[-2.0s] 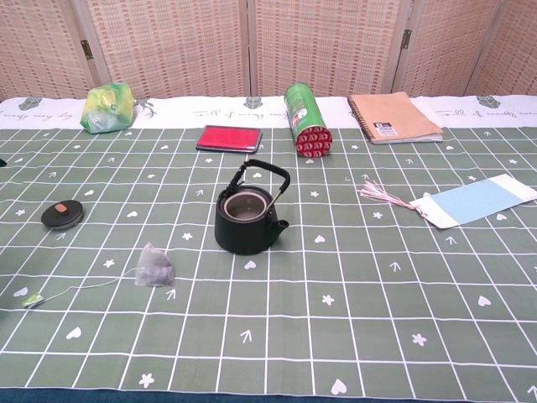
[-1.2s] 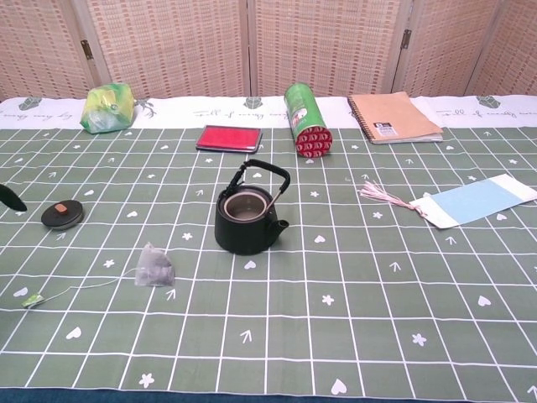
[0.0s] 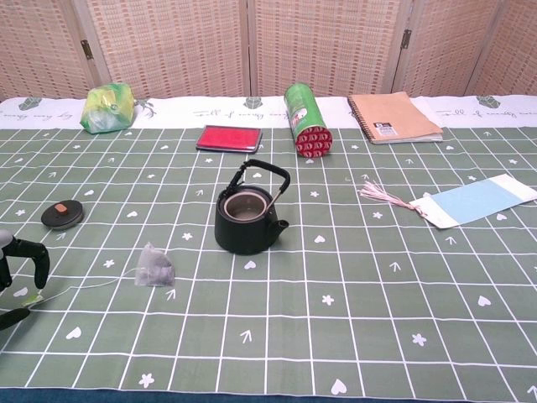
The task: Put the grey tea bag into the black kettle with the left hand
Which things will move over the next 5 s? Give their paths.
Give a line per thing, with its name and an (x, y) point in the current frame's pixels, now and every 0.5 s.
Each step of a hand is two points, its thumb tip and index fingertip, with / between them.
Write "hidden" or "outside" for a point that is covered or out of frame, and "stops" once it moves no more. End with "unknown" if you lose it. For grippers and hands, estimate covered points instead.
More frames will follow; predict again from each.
grey tea bag: (154, 267) (154, 267) (154, 267) (154, 267) (154, 267) (154, 267) (154, 267) (148, 239) (156, 189) (197, 162) (233, 178)
five-fingered robot hand: (29, 311)/(40, 286) (32, 316)/(40, 293) (35, 307)/(39, 293) (34, 306)/(34, 296) (34, 296)/(31, 292) (32, 280)/(26, 275) (50, 223)/(44, 217) (92, 146)/(88, 138) (134, 88)/(130, 80) (181, 42)/(177, 33) (222, 50)/(219, 42)

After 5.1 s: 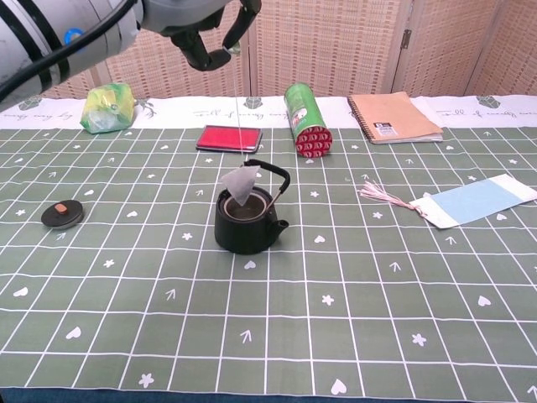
grey tea bag: (240, 183) (228, 193) (229, 193) (234, 196) (242, 201) (243, 201) (243, 201) (243, 201) (242, 202) (241, 204) (240, 209)
five-fingered robot hand: (230, 55)/(227, 46) (217, 84)/(215, 76) (225, 142)/(223, 135) (217, 203)/(215, 195) (191, 249)/(196, 235) (144, 264)/(181, 219) (144, 247)/(200, 166) (207, 247)/(248, 184) (225, 238)/(259, 184) (214, 250)/(250, 200) (206, 259)/(245, 209)

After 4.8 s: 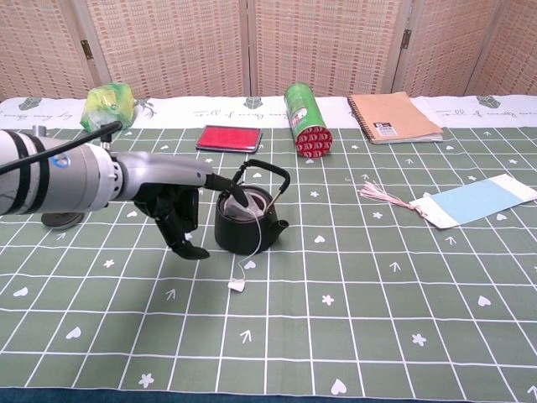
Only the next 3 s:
grey tea bag: (241, 207) (238, 213) (236, 217) stops
five-fingered robot hand: (208, 255)/(247, 206) (203, 265)/(242, 214) (203, 271)/(241, 220) (212, 256)/(250, 204) (188, 191)/(232, 124) outside outside

